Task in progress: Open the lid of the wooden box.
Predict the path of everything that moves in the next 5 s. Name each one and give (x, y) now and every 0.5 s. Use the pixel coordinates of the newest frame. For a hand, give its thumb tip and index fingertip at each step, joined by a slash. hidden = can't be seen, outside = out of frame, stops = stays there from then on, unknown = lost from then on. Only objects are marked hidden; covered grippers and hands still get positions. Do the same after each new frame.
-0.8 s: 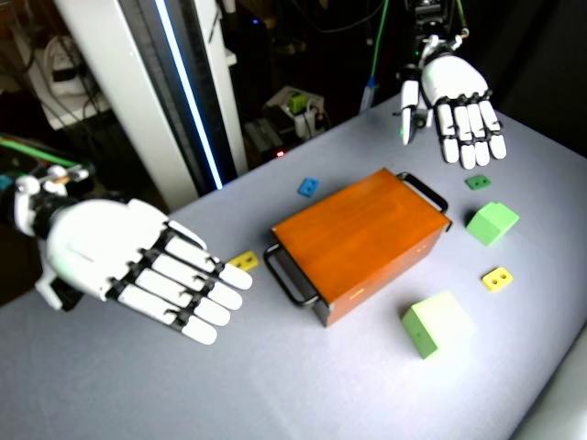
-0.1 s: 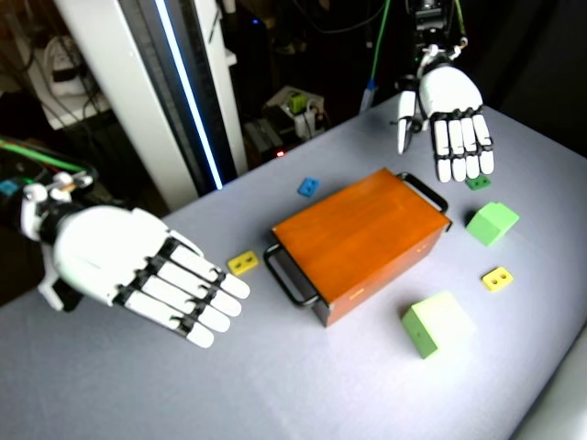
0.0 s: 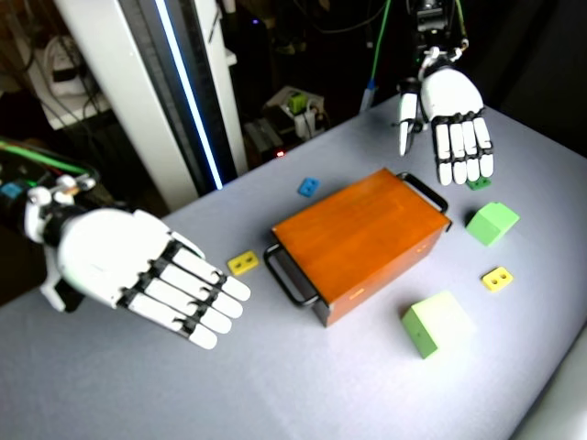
left robot hand: (207, 261)/(248, 295) (219, 264)/(261, 291) (231, 269)/(273, 290) (238, 271)/(278, 289) (239, 271)/(278, 289) (236, 272)/(279, 290) (236, 272)/(279, 290) (238, 274)/(281, 291) (236, 274)/(281, 291) (235, 273)/(282, 291) (232, 270)/(286, 284)
right robot hand: (403, 154)/(446, 183) (393, 160)/(430, 190) (388, 163)/(422, 194) (386, 163)/(420, 195) (386, 163)/(420, 194) (387, 163)/(422, 194) (387, 163)/(422, 194) (389, 164)/(423, 194) (390, 164)/(423, 193) (390, 163)/(421, 190) (389, 161)/(420, 183)

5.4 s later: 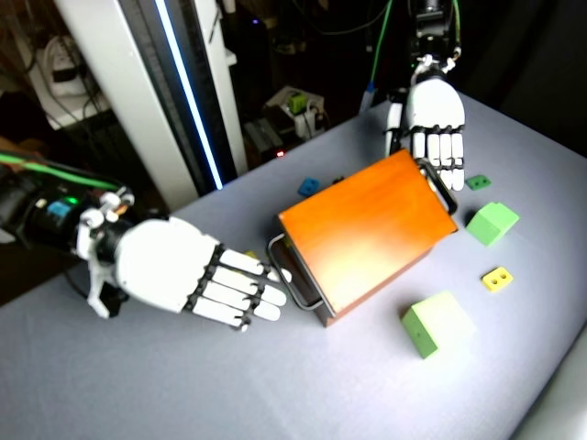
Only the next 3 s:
wooden box with hinged lid: (364, 237) (368, 238) (371, 238) (375, 238) (381, 261) (385, 274) (385, 274)
left robot hand: (230, 267)/(290, 279) (230, 266)/(294, 279) (230, 265)/(298, 279) (230, 264)/(302, 280) (237, 269)/(317, 296) (231, 266)/(320, 297) (207, 253)/(303, 275)
right robot hand: (388, 159)/(420, 178) (393, 156)/(427, 175) (398, 154)/(435, 173) (403, 152)/(442, 170) (411, 168)/(454, 188) (414, 172)/(462, 190) (411, 156)/(462, 167)

